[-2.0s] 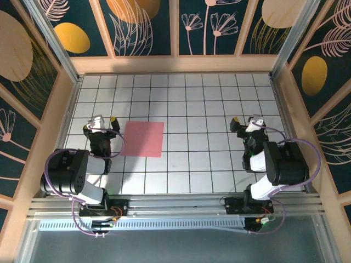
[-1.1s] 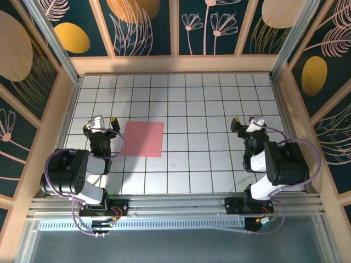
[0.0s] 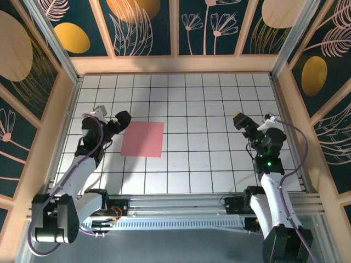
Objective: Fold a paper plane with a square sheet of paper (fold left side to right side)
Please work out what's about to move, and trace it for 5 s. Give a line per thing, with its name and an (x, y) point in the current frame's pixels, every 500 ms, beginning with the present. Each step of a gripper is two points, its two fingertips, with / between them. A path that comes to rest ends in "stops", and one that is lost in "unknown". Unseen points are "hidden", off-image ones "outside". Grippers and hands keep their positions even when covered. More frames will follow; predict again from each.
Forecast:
pink square paper: (143, 139) (143, 139) (143, 139) (145, 141) (152, 144) (166, 150) (178, 152) stops
robot's left gripper: (116, 121)/(128, 114) (137, 131)/(148, 123) (141, 136)/(153, 128) (145, 140)/(157, 132) (154, 144)/(165, 136) (168, 152)/(179, 143) (182, 154)/(194, 145) (177, 142)/(188, 133) (164, 156)/(174, 150) (167, 159)/(176, 155) (166, 161)/(175, 157)
robot's right gripper: (237, 114)/(248, 121) (211, 128)/(220, 136) (207, 128)/(218, 136) (209, 126)/(221, 134) (211, 126)/(224, 134) (214, 129)/(226, 137) (214, 130)/(227, 138) (206, 130)/(219, 136) (184, 134)/(200, 136) (181, 137)/(198, 137) (181, 140)/(198, 139)

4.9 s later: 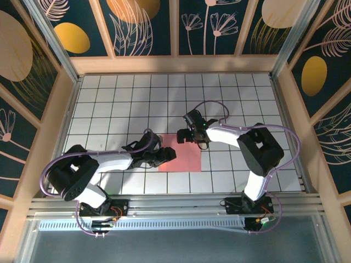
pink square paper: (180, 152) (179, 152) (177, 152) (182, 146) (197, 130) (192, 126) (183, 129) (180, 135) (179, 141) (177, 148) (177, 149)
robot's left gripper: (166, 161)/(175, 157) (167, 161)/(175, 157) (167, 159)/(175, 155) (163, 148)/(173, 143) (157, 129)/(165, 127) (166, 121)/(170, 126) (170, 120)/(172, 126) (171, 124)/(171, 124) (168, 131)/(168, 131) (166, 146)/(166, 146) (163, 151)/(163, 151)
robot's right gripper: (181, 139)/(198, 139) (179, 145)/(195, 143) (179, 149)/(188, 147) (181, 143)/(186, 142) (194, 121)/(196, 121) (189, 121)/(189, 120) (181, 125)/(181, 125) (186, 120)/(187, 120) (194, 115)/(201, 116) (199, 127)/(207, 130) (193, 140)/(195, 141)

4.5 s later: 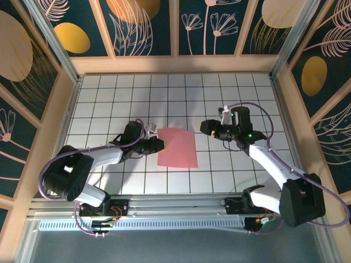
pink square paper: (177, 148) (177, 149) (176, 150) (179, 150) (183, 150) stops
robot's left gripper: (165, 146)/(165, 146) (163, 151)/(163, 151) (163, 150)/(164, 150) (164, 148)/(169, 146) (177, 148)/(183, 146) (179, 149)/(182, 148) (180, 148)/(180, 148) (180, 148)/(180, 148) (181, 148)/(181, 148) (181, 149)/(181, 149) (178, 145)/(181, 144)
robot's right gripper: (199, 128)/(207, 131) (193, 140)/(195, 141) (192, 148)/(192, 148) (192, 149)/(192, 149) (192, 149)/(192, 149) (192, 148)/(192, 148) (191, 143)/(194, 144) (189, 143)/(194, 145) (183, 147)/(188, 149) (186, 148)/(186, 149) (187, 149)/(187, 149)

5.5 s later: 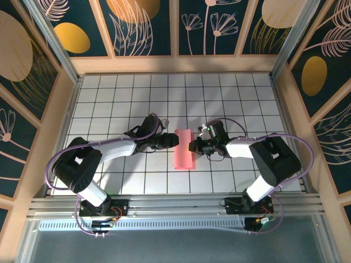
robot's left gripper: (171, 144)/(178, 142) (171, 148)/(178, 146) (173, 150)/(179, 148) (173, 150)/(178, 149) (173, 150)/(179, 149) (174, 150)/(180, 150) stops
robot's right gripper: (188, 150)/(188, 150) (188, 150)/(188, 150) (188, 150)/(188, 150) (188, 150)/(190, 151) (195, 146)/(199, 147) (202, 140)/(207, 142) (202, 141)/(208, 143) (202, 141)/(208, 143) stops

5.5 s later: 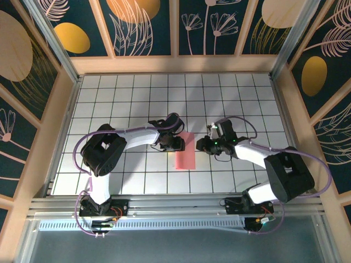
robot's left gripper: (173, 151)/(182, 151) (173, 151)/(182, 151) (173, 151)/(182, 150) (173, 149)/(182, 149) (174, 136)/(182, 135) (182, 147)/(184, 147) (179, 151)/(181, 151) (177, 152)/(178, 152) (175, 153)/(176, 153) (169, 149)/(169, 149) (181, 152)/(181, 152)
robot's right gripper: (196, 148)/(198, 149) (189, 150)/(189, 150) (190, 153)/(190, 153) stops

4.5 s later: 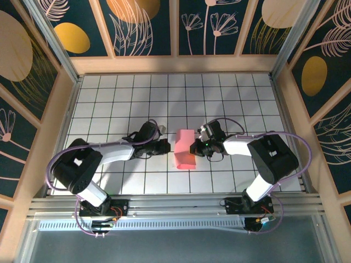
robot's left gripper: (169, 149)/(169, 149) (182, 152)/(182, 152) (181, 155)/(181, 155) (181, 154)/(181, 154) (181, 154)/(181, 154) (181, 154)/(181, 154) (179, 156)/(179, 156) (175, 164)/(175, 164) (179, 155)/(179, 155) (180, 160)/(180, 160) (178, 164)/(178, 164)
robot's right gripper: (190, 153)/(190, 153) (190, 153)/(190, 153) (190, 153)/(190, 153) (190, 152)/(190, 152) (183, 144)/(184, 144) (179, 146)/(179, 146) stops

